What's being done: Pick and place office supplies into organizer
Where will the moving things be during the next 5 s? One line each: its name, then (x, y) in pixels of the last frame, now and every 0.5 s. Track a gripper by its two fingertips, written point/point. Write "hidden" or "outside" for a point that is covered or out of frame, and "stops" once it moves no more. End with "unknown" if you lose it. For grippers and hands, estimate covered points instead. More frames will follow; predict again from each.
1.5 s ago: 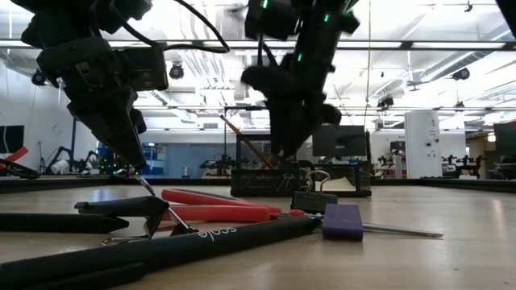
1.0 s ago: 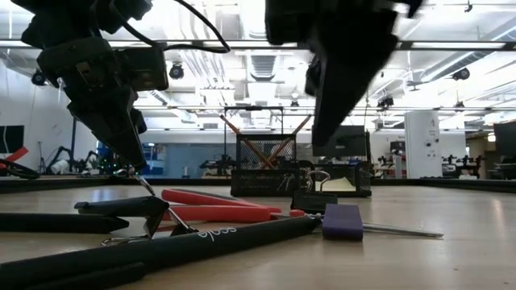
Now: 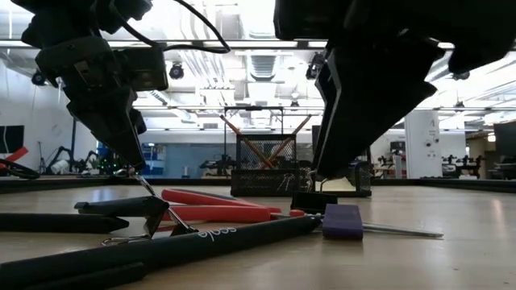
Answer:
black binder clip: (314, 197) (298, 173) (281, 149) (264, 124) (256, 146) (255, 171) (255, 182) stops
robot's right gripper: (322, 179)/(317, 172) (314, 197)/(312, 189) (321, 199)/(320, 197) (273, 119)/(274, 119) (259, 146)/(259, 147) (261, 160)/(265, 161) (253, 149)/(265, 155) (371, 166)/(343, 175) (388, 199)/(333, 183) (386, 225)/(321, 205) (363, 232)/(311, 215)

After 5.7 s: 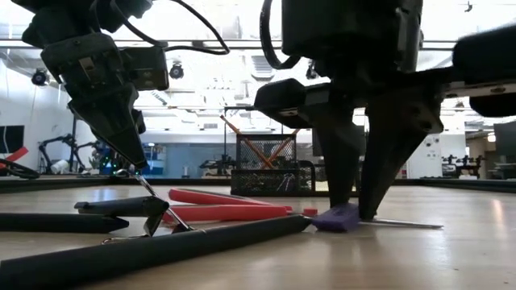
purple eraser: (337, 217) (286, 151) (267, 143) (269, 168) (270, 183) stops
robot's left gripper: (143, 165)/(141, 161) (147, 163)/(145, 158) (150, 160)/(148, 156) (150, 160)/(148, 156) (150, 160)/(148, 155) (152, 159)/(150, 154) (157, 153)/(155, 147) (151, 155)/(149, 149) stops
robot's right gripper: (358, 219)/(342, 215) (267, 105)/(269, 106) (271, 142)/(272, 142) (272, 162)/(273, 161) (269, 161)/(274, 158) (252, 130)/(257, 142) (187, 182)/(203, 184) (179, 209)/(197, 204) (191, 194)/(206, 190) (199, 194)/(213, 189) (216, 218)/(226, 212)

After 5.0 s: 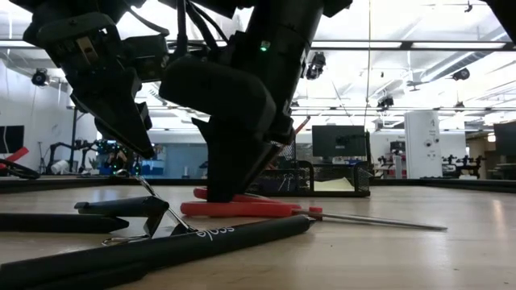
red-handled scissors: (290, 210) (272, 194) (272, 136) (272, 78) (262, 88) (261, 109) (270, 122) (268, 134) stops
robot's left gripper: (150, 155)/(147, 149) (150, 155)/(147, 149) (136, 150)/(134, 146) (158, 73)/(157, 68) (162, 61)/(161, 58) (152, 78)/(151, 76) (152, 81)/(151, 79) (156, 86)/(155, 84) (151, 78)/(151, 73) (135, 90)/(134, 82) (135, 95)/(134, 88)
robot's right gripper: (216, 218)/(226, 212) (209, 186)/(211, 185) (240, 68)/(242, 68) (267, 38)/(268, 38) (268, 72)/(270, 72) (259, 85)/(261, 85) (267, 97)/(271, 96) (258, 111)/(270, 108) (205, 129)/(226, 131) (164, 118)/(192, 136) (219, 136)/(226, 147)

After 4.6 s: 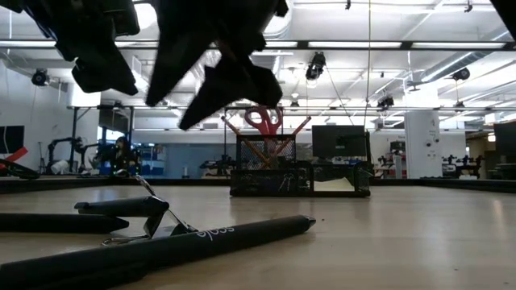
black pen with white logo: (152, 253) (152, 253) (152, 253) (152, 253) (162, 255) (181, 228) (185, 78) (205, 85) (207, 86) (207, 90) (207, 94)
black pen: (122, 207) (122, 207) (122, 207) (122, 207) (122, 207) (140, 208) (171, 206) stops
black binder clip: (159, 223) (159, 223) (159, 223) (159, 223) (159, 223) (178, 216) (184, 216) stops
robot's left gripper: (135, 90)/(134, 82) (136, 97)/(134, 90) (144, 101)/(143, 94) (143, 113)/(143, 107) (143, 113)/(143, 107) (143, 113)/(142, 107) (143, 113)/(142, 107) (166, 79)/(166, 72) (164, 80)/(163, 71) (170, 68)/(158, 63) (181, 75)/(169, 74)
robot's right gripper: (151, 107)/(180, 128) (247, 131)/(236, 142) (269, 213)/(244, 196) (278, 263)/(247, 235) (271, 256)/(260, 248) (244, 234)/(243, 232) (195, 88)/(197, 89) (212, 89)/(214, 90) (218, 94)/(220, 94) (222, 96)/(224, 97) (221, 99)/(223, 99)

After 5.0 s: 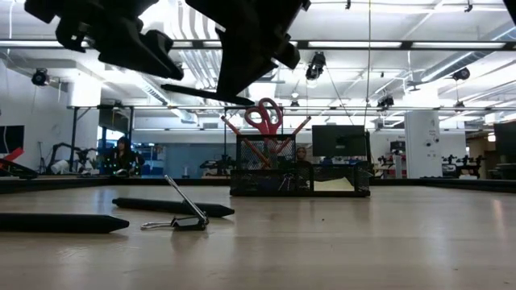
red-handled scissors: (268, 135) (268, 135) (268, 135) (268, 135) (268, 135) (268, 135) (266, 135) (264, 135) (262, 136) (257, 137) (257, 137)
black pen with white logo: (207, 94) (208, 94) (209, 93) (211, 92) (220, 95) (231, 104) (241, 124) (252, 143) (254, 148) (257, 152) (257, 152)
robot's left gripper: (181, 75)/(169, 74) (184, 91)/(170, 92) (186, 95)/(180, 95) (182, 96)/(179, 97) (192, 87)/(190, 88) (216, 90)/(214, 92) (221, 103)/(218, 105) (234, 116)/(230, 118) (239, 106)/(228, 115) (183, 69)/(175, 70) (129, 38)/(118, 24)
robot's right gripper: (221, 99)/(223, 99) (220, 97)/(221, 98) (220, 97)/(221, 97) (221, 94)/(225, 94) (261, 69)/(276, 64) (287, 53)/(302, 49) (297, 37)/(313, 36) (298, 34)/(315, 33) (299, 36)/(315, 35) (304, 71)/(319, 71) (184, 113)/(201, 122)

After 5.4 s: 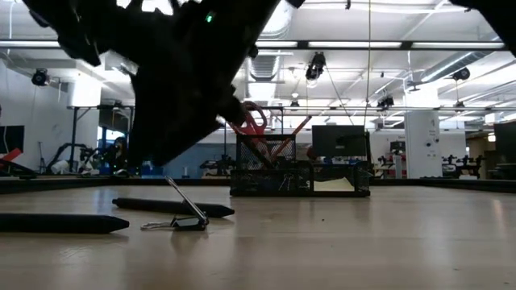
black pen: (173, 207) (173, 207) (181, 206) (194, 200) (188, 199) (182, 199) (176, 198) (177, 198) (177, 197) (170, 150) (165, 122)
robot's left gripper: (98, 61)/(88, 47) (89, 80)/(79, 67) (91, 76)/(81, 63) (97, 75)/(88, 62) (103, 70)/(95, 57) (114, 110)/(103, 104) (138, 176)/(122, 176) (151, 198)/(138, 201) (142, 216)/(138, 217) (147, 185)/(146, 186) (195, 90)/(194, 91)
robot's right gripper: (135, 162)/(154, 163) (128, 201)/(149, 199) (145, 216)/(164, 214) (162, 212)/(164, 212) (173, 105)/(173, 105) (197, 106)/(197, 106) (228, 116)/(229, 116) (231, 121)/(231, 121) (231, 121)/(232, 121) (258, 76)/(259, 76) (298, 27)/(298, 27)

